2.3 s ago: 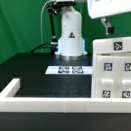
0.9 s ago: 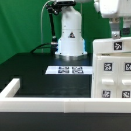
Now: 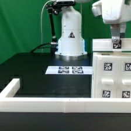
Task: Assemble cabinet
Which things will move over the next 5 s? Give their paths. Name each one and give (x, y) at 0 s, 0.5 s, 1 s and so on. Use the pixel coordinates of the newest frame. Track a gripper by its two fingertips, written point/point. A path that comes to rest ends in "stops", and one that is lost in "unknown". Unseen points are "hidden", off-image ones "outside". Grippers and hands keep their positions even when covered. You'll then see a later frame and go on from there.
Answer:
white cabinet top: (117, 44) (118, 45) (118, 45) (118, 46) (119, 46) (120, 46) (120, 46) (119, 47) stops
gripper: (116, 42)/(120, 40) (115, 42)/(121, 40) (110, 42)/(125, 40) (107, 41)/(129, 40) (108, 41)/(130, 41) (112, 41)/(130, 41) (116, 42)/(128, 42) (117, 34)/outside (116, 37)/outside (111, 38)/outside (114, 35)/outside

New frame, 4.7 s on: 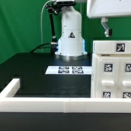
gripper: (112, 36)/outside (116, 35)/outside (126, 38)/(127, 36) (128, 39)/(118, 38) (120, 43)/(113, 41) (118, 43)/(114, 41) (114, 43)/(116, 41) (107, 42)/(125, 42) (107, 42)/(130, 43) (109, 42)/(130, 43) (115, 43)/(130, 43)

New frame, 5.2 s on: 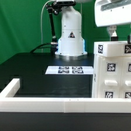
gripper: (117, 43)/(130, 43) (122, 43)/(130, 44) (125, 35)/outside (122, 34)/outside (117, 33)/outside (117, 33)/outside (119, 34)/outside (127, 34)/(130, 33) (126, 42)/(114, 39) (121, 46)/(112, 43) (118, 46)/(114, 43)

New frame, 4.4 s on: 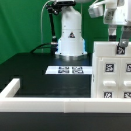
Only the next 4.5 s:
white cabinet top: (119, 49) (119, 49) (118, 49) (119, 49) (119, 49) (119, 49) (119, 49) (120, 49) (121, 48) (115, 49)
white cabinet body with doors: (117, 79) (117, 79) (117, 79) (117, 79) (117, 79) (117, 79) (117, 79) (118, 79) (117, 78) (113, 78)
gripper: (122, 46)/(112, 42) (119, 46)/(113, 43) (115, 45)/(117, 43) (109, 44)/(123, 43) (107, 44)/(127, 44) (108, 44)/(130, 44) (112, 44)/outside (116, 44)/(129, 45) (123, 43)/(125, 45) (127, 42)/(128, 44)

